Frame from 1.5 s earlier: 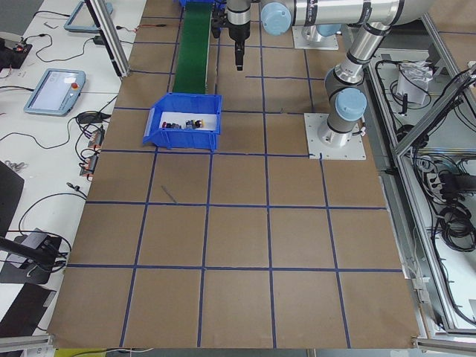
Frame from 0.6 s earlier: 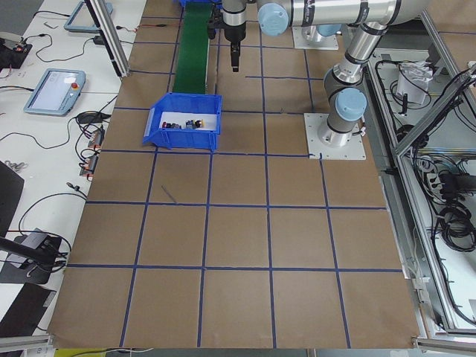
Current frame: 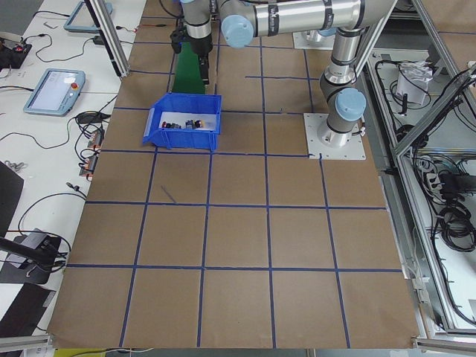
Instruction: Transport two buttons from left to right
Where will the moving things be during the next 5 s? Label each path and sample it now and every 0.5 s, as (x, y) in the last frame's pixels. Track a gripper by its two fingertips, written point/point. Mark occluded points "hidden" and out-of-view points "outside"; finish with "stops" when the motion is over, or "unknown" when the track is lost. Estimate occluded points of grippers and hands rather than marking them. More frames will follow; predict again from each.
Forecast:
yellow-capped push button: (194, 124) (194, 124) (194, 124) (194, 124) (194, 108) (194, 91) (192, 88) (190, 85) (190, 83) (190, 82) hidden
robot's left gripper: (208, 84)/(208, 68) (181, 110)/(182, 94) (188, 127)/(188, 112) (192, 131)/(192, 118) (190, 122)/(190, 117) (190, 94)/(190, 89) (190, 78)/(191, 73) (187, 88)/(188, 83) (184, 89)/(188, 78) (193, 70)/(196, 57) (190, 91)/(194, 76)

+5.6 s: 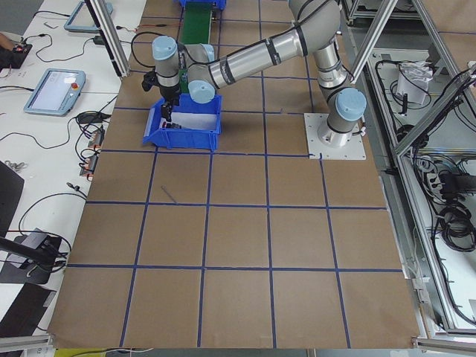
red-capped push button: (171, 126) (171, 126) (172, 122) (174, 119) (175, 115) (187, 93) (187, 84) (187, 80) (186, 83) stops
robot's left gripper: (170, 121)/(177, 106) (165, 129)/(175, 116) (167, 132)/(176, 120) (170, 130)/(174, 124) (172, 122)/(176, 116) (185, 97)/(189, 91) (187, 82)/(189, 76) (185, 87)/(187, 82) (183, 92)/(188, 82) (193, 71)/(200, 57) (219, 61)/(223, 47)
robot's right gripper: outside outside outside outside outside (219, 3)/outside (218, 2)/outside (220, 5)/outside (220, 7)/outside stops

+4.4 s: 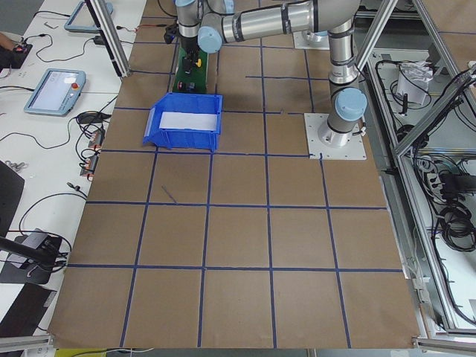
yellow-capped push button: (193, 62) (193, 60) (193, 58) (193, 57) (193, 56) (193, 54) (193, 52) (193, 51) (193, 49) stops
red-capped push button: (186, 86) (186, 84) (186, 83) (187, 81) (187, 79) (187, 77) (187, 75) (187, 74) (187, 72) stops
robot's left gripper: (189, 77)/(195, 64) (215, 60)/(220, 46) (227, 64)/(229, 51) stops
robot's right gripper: (219, 8)/outside (218, 9)/outside (218, 14)/(218, 5) (214, 20)/(215, 12) (211, 23)/(213, 15) (209, 24)/(210, 15) (208, 24)/(209, 16) (207, 26)/(208, 18) stops

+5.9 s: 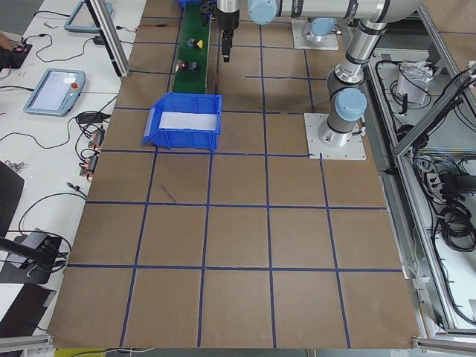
yellow-capped push button: (194, 43) (194, 42) (195, 40) (195, 39) (195, 38) (195, 36) (196, 35) (196, 34) (196, 32) (195, 30) (195, 23)
red-capped push button: (188, 65) (188, 64) (189, 62) (189, 61) (189, 59) (190, 58) (190, 56) (190, 55) (190, 53) stops
robot's right gripper: (205, 26)/(207, 19) (204, 26)/(206, 19) (205, 26)/(206, 19) (203, 25)/(205, 18) (202, 23)/(204, 17) (196, 26)/(199, 19) (193, 31)/(196, 24) (193, 32)/(196, 24) (192, 30)/(195, 22) (193, 33)/(196, 25) (194, 34)/(197, 27)

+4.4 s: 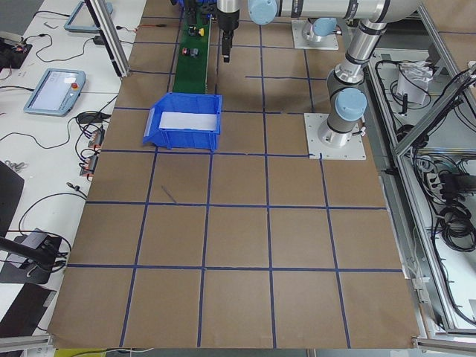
yellow-capped push button: (196, 31) (195, 24) (194, 18) (193, 11) hidden hidden hidden hidden hidden hidden hidden
red-capped push button: (190, 52) (190, 51) (190, 49) (190, 48) (191, 46) (191, 45) (191, 44) (191, 42) (192, 40) stops
robot's right gripper: (193, 32)/(196, 24) (194, 35)/(197, 27) (194, 31)/(195, 27) (191, 17)/(192, 13) outside outside outside outside outside outside (190, 7)/outside

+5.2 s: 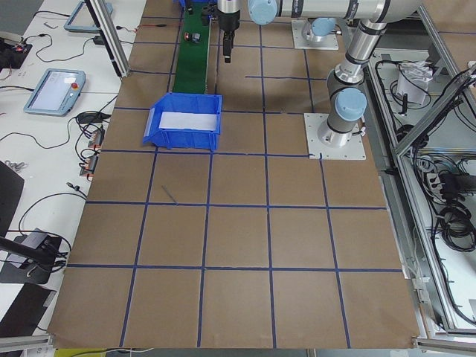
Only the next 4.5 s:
red-capped push button: (192, 37) (192, 36) (193, 34) (193, 32) (192, 29) (192, 25) (192, 21) hidden hidden hidden
robot's right gripper: (192, 14)/(191, 5) (192, 22)/(192, 12) (195, 29)/(197, 20) (195, 30)/(197, 20) (195, 32)/(198, 22) (198, 33)/(200, 26) (199, 29)/(200, 24) (194, 12)/(195, 7) outside outside

